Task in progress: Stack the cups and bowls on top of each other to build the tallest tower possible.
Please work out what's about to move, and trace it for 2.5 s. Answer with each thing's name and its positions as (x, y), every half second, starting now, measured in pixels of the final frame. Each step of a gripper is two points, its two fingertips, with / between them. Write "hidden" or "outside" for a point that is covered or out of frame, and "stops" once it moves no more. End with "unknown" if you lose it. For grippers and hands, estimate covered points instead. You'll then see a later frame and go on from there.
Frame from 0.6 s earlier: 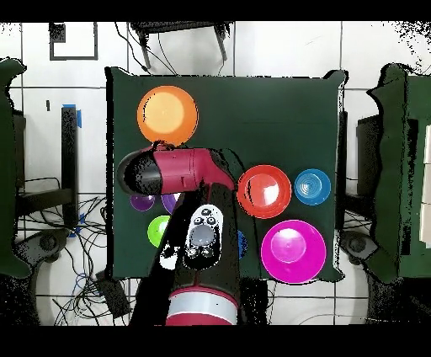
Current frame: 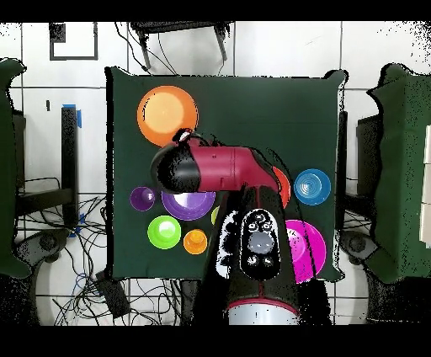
gripper: (198, 133)/(211, 139) (200, 130)/(214, 137) (197, 134)/(210, 140) (191, 141)/(204, 147) (188, 145)/(201, 151) (189, 148)/(201, 154)

